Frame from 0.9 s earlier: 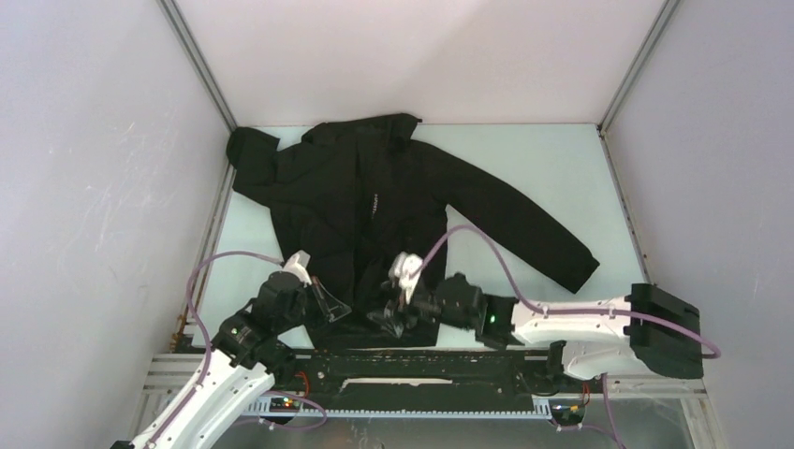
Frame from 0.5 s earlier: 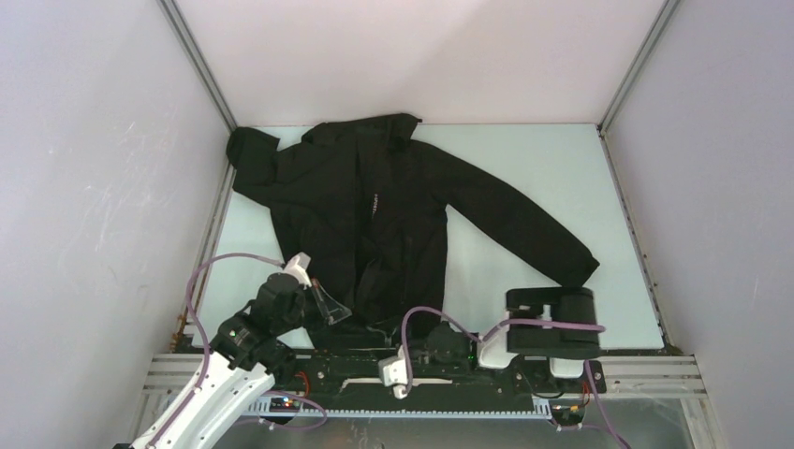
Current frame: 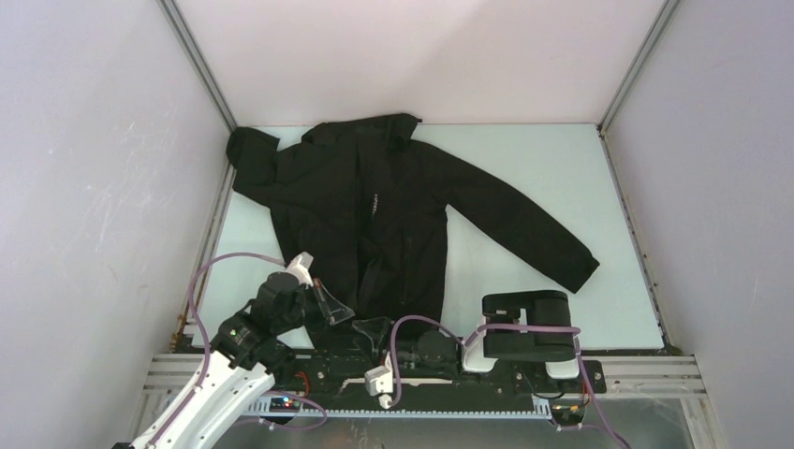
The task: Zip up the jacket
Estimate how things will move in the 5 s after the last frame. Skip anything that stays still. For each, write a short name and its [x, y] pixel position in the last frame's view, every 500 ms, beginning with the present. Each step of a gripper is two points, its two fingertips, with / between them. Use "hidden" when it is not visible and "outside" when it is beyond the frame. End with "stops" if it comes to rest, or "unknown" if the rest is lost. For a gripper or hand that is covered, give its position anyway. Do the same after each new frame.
robot's right gripper: [353, 338]/[352, 323] [356, 323]/[359, 302] [357, 319]/[361, 298] [358, 312]/[364, 292] [362, 311]/[368, 293] [364, 307]/[367, 299] [366, 302]/[367, 300] [367, 302]/[367, 301] [365, 306]/[365, 306] [370, 301]/[370, 301] [373, 281]/[373, 281]

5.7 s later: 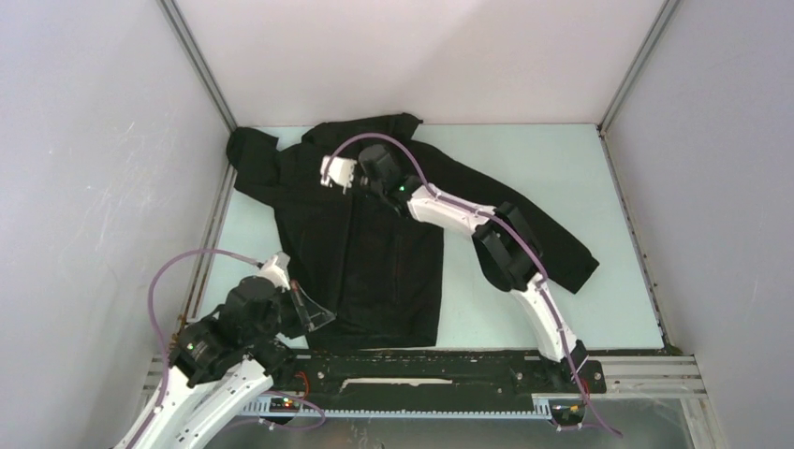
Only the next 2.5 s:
robot's left gripper: [333, 315]/[333, 315] [323, 337]/[323, 337] [318, 350]/[318, 350] [335, 326]/[341, 325] [308, 318]/[340, 314] [283, 260]/[313, 264]
robot's right gripper: [360, 173]/[360, 172] [366, 123]/[366, 123] [379, 102]/[379, 101] [391, 102]/[406, 77] [393, 147]/[411, 119] [446, 178]/[491, 159]

